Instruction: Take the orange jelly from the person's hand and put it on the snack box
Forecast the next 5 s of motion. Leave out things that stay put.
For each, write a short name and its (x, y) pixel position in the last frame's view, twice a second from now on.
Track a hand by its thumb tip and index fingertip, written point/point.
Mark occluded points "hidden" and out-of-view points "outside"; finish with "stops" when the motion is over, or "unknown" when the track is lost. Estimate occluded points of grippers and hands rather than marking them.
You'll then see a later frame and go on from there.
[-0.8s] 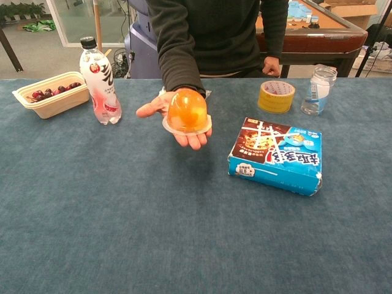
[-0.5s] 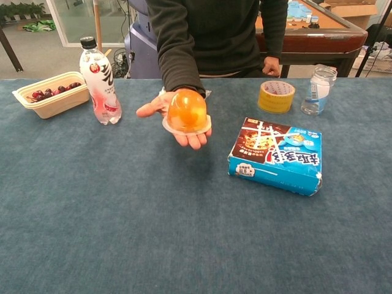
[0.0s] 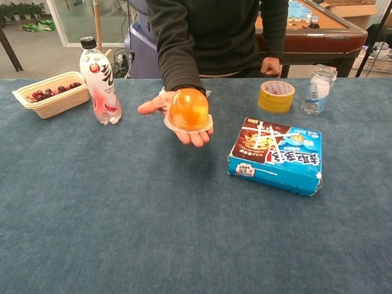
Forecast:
orange jelly cup: (189, 111) (189, 112) (190, 112) (190, 113) (185, 112) (182, 111) (184, 103) (218, 85) (267, 95) (289, 130) (281, 127)
white and black robot hand: outside (335, 117)/(299, 53) (269, 120)/(235, 63) (212, 123)/(180, 74) (190, 125)/(167, 91) (179, 122)/(163, 98) (179, 112)/(164, 92) (214, 93)/(200, 74) (265, 104)/(250, 82) (285, 138)/(271, 118) (287, 123)/(259, 89)
human hand on the left: (138, 110)/(186, 143) (139, 111)/(187, 144) (139, 111)/(187, 145) (139, 113)/(186, 145) (137, 118)/(182, 146) (135, 121)/(180, 148) (137, 120)/(183, 144) (138, 119)/(185, 142) stops

